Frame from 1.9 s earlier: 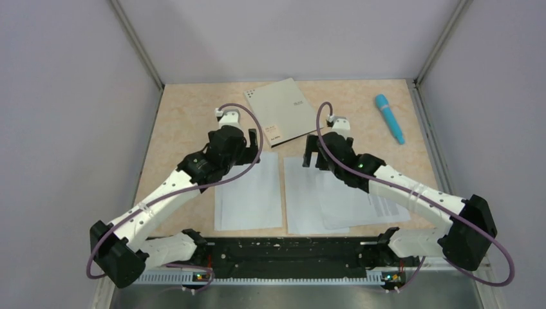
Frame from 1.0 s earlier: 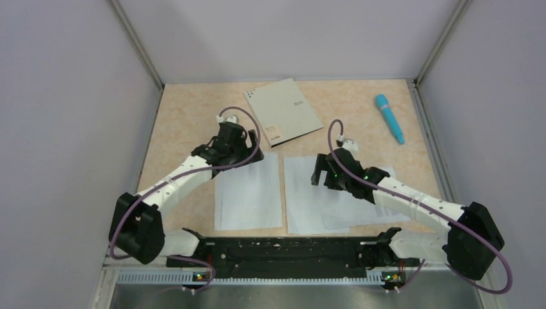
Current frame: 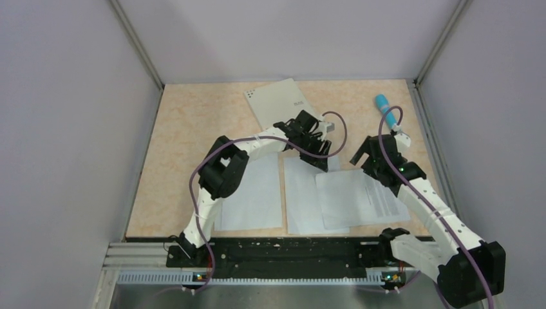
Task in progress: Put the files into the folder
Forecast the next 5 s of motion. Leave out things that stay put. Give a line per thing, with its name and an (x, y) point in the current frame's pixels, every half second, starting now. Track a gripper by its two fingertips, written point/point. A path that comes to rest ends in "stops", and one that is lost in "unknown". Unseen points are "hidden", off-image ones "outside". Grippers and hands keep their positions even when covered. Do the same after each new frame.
printed paper sheet: (361, 197) (361, 197) (344, 181) (321, 178) (319, 186) (319, 191) stops
left gripper: (329, 143)/(327, 171) (326, 168)/(323, 179) (311, 171)/(309, 177) (290, 183)/(288, 188) (292, 195)/(291, 201) (293, 187)/(294, 208) (290, 176)/(289, 190) (290, 167)/(287, 175) (292, 165)/(288, 172) (290, 165)/(286, 172) (288, 173)/(285, 179)
right gripper: (352, 163)/(364, 171) (352, 161)/(364, 169) (350, 161)/(363, 169) (344, 173)/(358, 179) (335, 180)/(349, 186) (333, 175)/(346, 182) (331, 171)/(344, 176) (329, 166)/(342, 171) stops

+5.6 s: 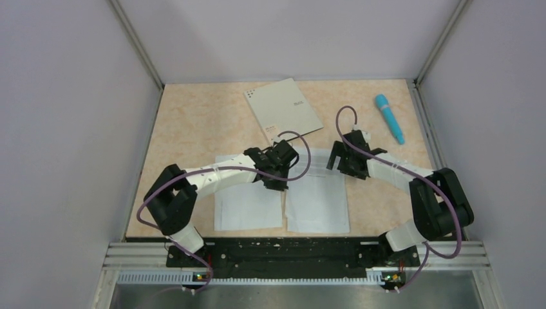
left gripper: (287, 185)/(284, 190) (288, 190)/(284, 196) (291, 198)/(286, 203) (288, 197)/(285, 201) (297, 215)/(292, 221) (307, 228)/(301, 236) (310, 229)/(304, 236) (309, 228)/(304, 236) (304, 204)/(300, 220) (295, 159)/(294, 190) (295, 161)/(296, 193)
right gripper: (328, 168)/(340, 171) (328, 182)/(341, 186) (328, 191)/(342, 194) (323, 177)/(336, 179) (322, 158)/(332, 161) (322, 148)/(329, 150) (322, 152)/(329, 153) (323, 157)/(331, 158) (324, 159)/(334, 161) (331, 172)/(344, 174) (332, 189)/(346, 191)

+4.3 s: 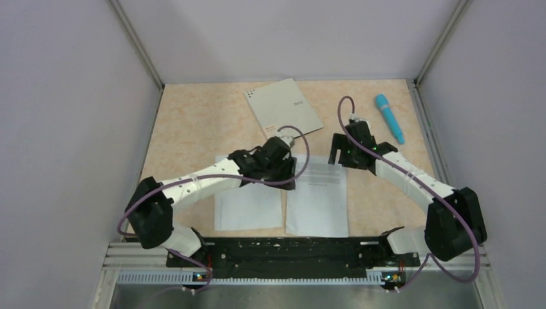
printed paper sheet: (317, 196) (317, 196) (319, 196) (320, 196) (325, 195) stops
blank white paper: (248, 191) (248, 191) (248, 191) (248, 191) (248, 191) (248, 191) (249, 191) (252, 191) (253, 191) (250, 183) (259, 144)
left gripper: (295, 159)/(293, 189) (294, 160)/(296, 191) (296, 164)/(297, 195) (296, 166)/(297, 198) (272, 147)/(277, 175) (245, 136)/(253, 162) (216, 153)/(230, 176) (221, 154)/(237, 179) (223, 169)/(233, 186) (224, 173)/(226, 179) (243, 144)/(243, 148)
right gripper: (330, 163)/(342, 166) (333, 188)/(346, 191) (332, 190)/(346, 192) (330, 190)/(345, 192) (310, 181)/(324, 183) (288, 178)/(302, 177) (266, 186)/(280, 184) (261, 184)/(275, 182) (257, 182)/(273, 180) (260, 180)/(275, 178) (271, 142)/(278, 152)

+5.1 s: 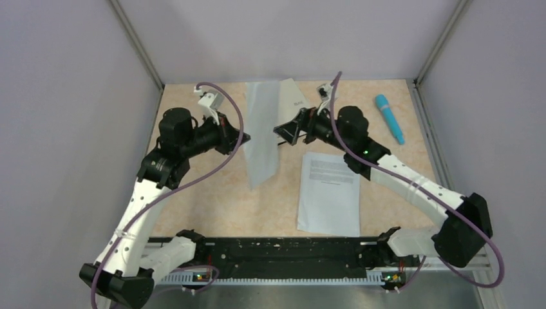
blank white paper: (262, 132) (280, 124) (292, 119) (290, 118) (301, 124) (321, 161) (332, 188) (331, 191) stops
left gripper: (249, 136)/(249, 139) (256, 128)/(256, 131) (258, 120)/(258, 122) (253, 114)/(253, 116) (267, 122)/(267, 124) (295, 153)/(296, 157) (313, 176)/(314, 181) (311, 178)/(312, 183) (310, 178)/(311, 183) (306, 157)/(309, 179) (308, 154)/(312, 185)
right gripper: (274, 130)/(279, 143) (289, 130)/(306, 148) (301, 134)/(326, 155) (308, 138)/(333, 160) (319, 128)/(327, 136) (340, 158)/(342, 163) (350, 184)/(354, 189) (347, 186)/(352, 189) (344, 184)/(352, 188) stops

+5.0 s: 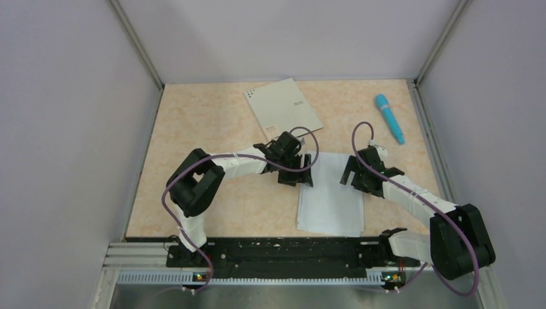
printed paper sheet: (329, 195) (334, 195) (356, 194) stops
blank white paper: (332, 195) (336, 195) (358, 194) stops
grey folder with black lining: (283, 112) (283, 112) (283, 112) (283, 112) (283, 112) (283, 112) (279, 115) (256, 132) (246, 141) (248, 141) (252, 144)
left gripper: (308, 154)/(312, 186) (310, 158)/(316, 189) (328, 155)/(336, 185) (291, 118)/(302, 146) (249, 83)/(265, 106) (241, 77)/(255, 96) (226, 75)/(239, 94) (216, 74)/(228, 95) (217, 85)/(226, 108) (214, 93)/(223, 115) (211, 100)/(222, 123)
right gripper: (341, 183)/(354, 188) (344, 171)/(357, 175) (344, 161)/(357, 165) (323, 133)/(337, 137) (303, 106)/(315, 108) (296, 96)/(309, 99) (284, 94)/(297, 100) (263, 113)/(276, 115) (263, 131)/(279, 128) (272, 137)/(293, 137) (275, 164)/(294, 166)

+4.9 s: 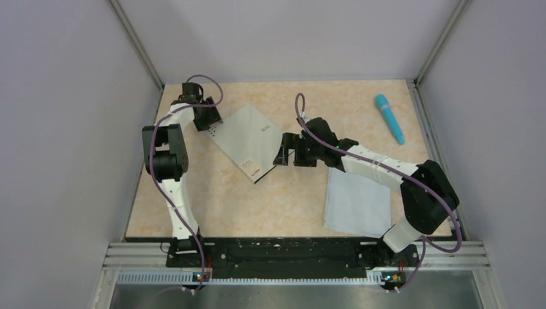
left gripper: (211, 98)/(222, 121) (210, 113)/(222, 135) (210, 114)/(222, 135) (210, 114)/(222, 135) (209, 111)/(222, 133) (209, 108)/(219, 131) (210, 101)/(201, 127) (214, 95)/(201, 120) (215, 105)/(205, 120) (212, 113)/(207, 120) (200, 118)/(197, 123)
right gripper: (275, 163)/(295, 165) (274, 171)/(288, 177) (273, 165)/(285, 176) (273, 164)/(284, 177) (273, 162)/(283, 174) (272, 160)/(281, 172) (268, 157)/(275, 170) (262, 163)/(269, 174) (258, 164)/(264, 176) (253, 174)/(263, 188) (256, 184)/(270, 201)

